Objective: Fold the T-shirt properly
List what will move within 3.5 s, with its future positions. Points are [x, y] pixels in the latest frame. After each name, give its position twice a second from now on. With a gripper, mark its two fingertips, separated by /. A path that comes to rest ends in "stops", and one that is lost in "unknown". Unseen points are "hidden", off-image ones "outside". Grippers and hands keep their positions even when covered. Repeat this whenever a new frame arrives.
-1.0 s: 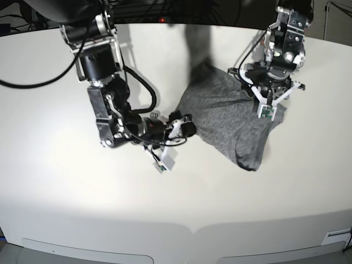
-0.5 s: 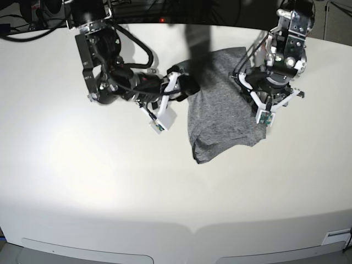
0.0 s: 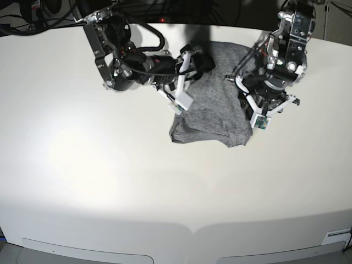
robot's left gripper: [256, 111]/[243, 106] [261, 96]/[248, 92] [258, 91]/[246, 86] [263, 126]/[247, 121] [302, 97]/[286, 93] [328, 13]/[314, 8] outside outside
robot's right gripper: [222, 67]/[214, 76] [209, 77]/[201, 86] [210, 96]/[202, 105] [212, 120]/[202, 133] [146, 101]/[134, 112] [82, 13]/[69, 20] outside outside

